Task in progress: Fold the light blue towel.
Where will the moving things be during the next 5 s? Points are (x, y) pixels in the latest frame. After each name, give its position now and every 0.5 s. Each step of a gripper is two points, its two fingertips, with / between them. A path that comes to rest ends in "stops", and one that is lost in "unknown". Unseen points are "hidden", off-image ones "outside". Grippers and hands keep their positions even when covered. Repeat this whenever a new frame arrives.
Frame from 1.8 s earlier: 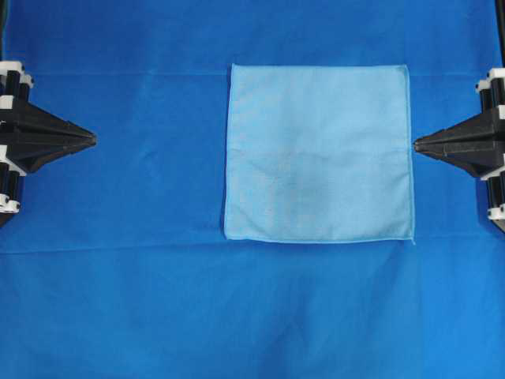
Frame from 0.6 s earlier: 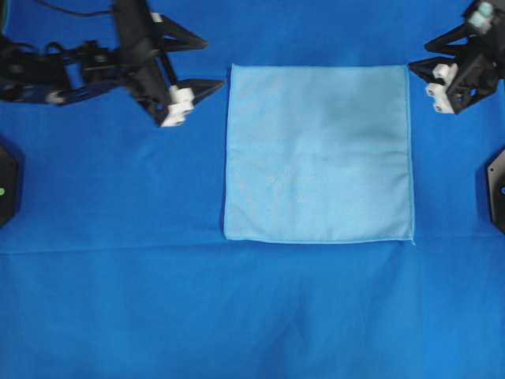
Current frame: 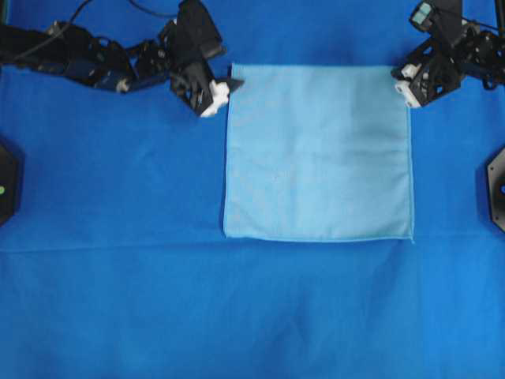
light blue towel: (320, 153) (319, 150) (319, 146) (319, 160) (319, 175) (319, 185) stops
robot's left gripper: (232, 43)/(251, 82) (238, 65)/(241, 73) (239, 58)/(241, 64) (243, 64)/(245, 70) (244, 152)/(244, 158) (243, 216)/(242, 223) (243, 216)/(241, 223) (253, 190)/(243, 238) (253, 132)/(252, 177) (250, 119)/(251, 161) (248, 135)/(248, 149)
robot's right gripper: (387, 77)/(414, 50) (395, 71)/(404, 61) (399, 61)/(408, 52) (401, 70)/(410, 60) (401, 148)/(407, 137) (402, 205)/(407, 193) (396, 208)/(400, 195) (390, 220)/(401, 181) (389, 166)/(407, 128) (388, 156)/(408, 121) (389, 150)/(400, 132)

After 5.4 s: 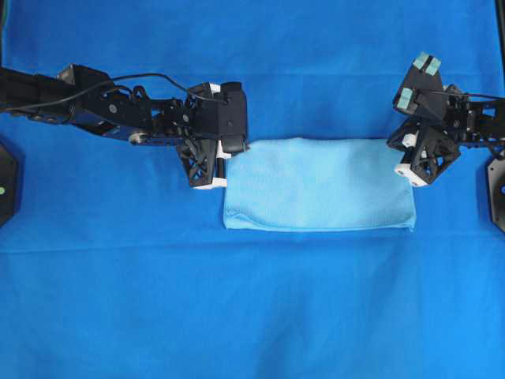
light blue towel: (320, 185) (320, 161) (329, 132) (332, 128) (324, 121) (297, 112) (326, 118) (371, 120) (336, 136) (310, 137) (303, 139)
robot's left gripper: (247, 142)/(247, 148) (247, 127)/(248, 134) (251, 102)/(251, 110) (265, 154)/(265, 162) (307, 194)/(306, 202) (304, 195)/(303, 203) (350, 199)/(349, 207) (401, 206)/(400, 213) (323, 208)/(323, 215) (292, 209)/(292, 216) (284, 193)/(283, 241)
robot's right gripper: (390, 149)/(397, 138) (403, 121)/(411, 108) (424, 101)/(432, 88) (405, 67)/(413, 53) (326, 18)/(334, 3) (294, 3)/outside (315, 16)/(323, 2) (364, 25)/(373, 12) (301, 38)/(308, 25) (279, 43)/(285, 30) (275, 58)/(295, 15)

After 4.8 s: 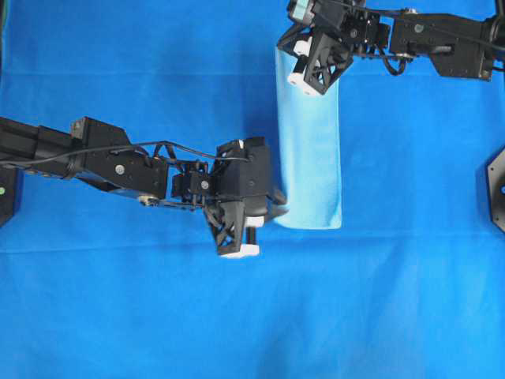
light blue towel: (309, 138) (294, 140) (294, 140) (294, 140) (294, 140) (294, 140) (294, 139) (295, 137) (298, 130) (300, 132) (302, 149)
robot's left gripper: (291, 206)/(290, 223) (260, 178)/(258, 227) (213, 130)/(215, 182) (182, 101)/(187, 154) (204, 76)/(214, 127) (241, 38)/(258, 81) (253, 33)/(271, 70) (256, 57)/(260, 65) (259, 54)/(261, 61) (261, 42)/(264, 48) (269, 86)/(270, 93)
robot's right gripper: (275, 50)/(287, 26) (279, 50)/(301, 8) (327, 82)/(347, 36) (366, 111)/(381, 64) (357, 90)/(377, 47) (331, 61)/(354, 24) (324, 70)/(346, 36) (329, 60)/(338, 47) (332, 57)/(340, 44) (335, 43)/(344, 30) (342, 81)/(350, 66)

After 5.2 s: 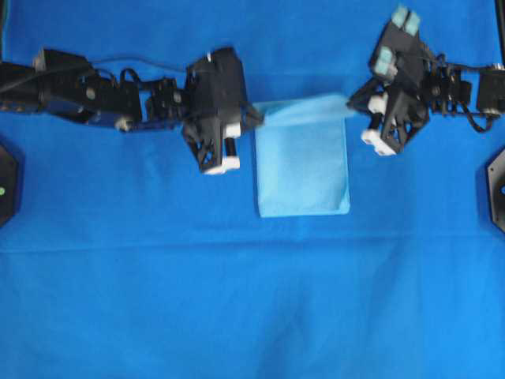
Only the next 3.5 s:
light blue towel: (302, 155) (302, 169) (302, 170) stops
robot's left gripper: (268, 117)/(269, 125) (264, 185)/(263, 193) (263, 199)/(262, 206) (267, 184)/(263, 220) (252, 165)/(248, 205) (186, 133)/(184, 177) (108, 129)/(106, 173) (94, 131)/(91, 175)
robot's right gripper: (346, 109)/(353, 94) (347, 172)/(352, 156) (342, 187)/(346, 172) (333, 208)/(342, 166) (339, 202)/(347, 156) (396, 164)/(403, 110) (426, 157)/(436, 109) (425, 159)/(433, 112)

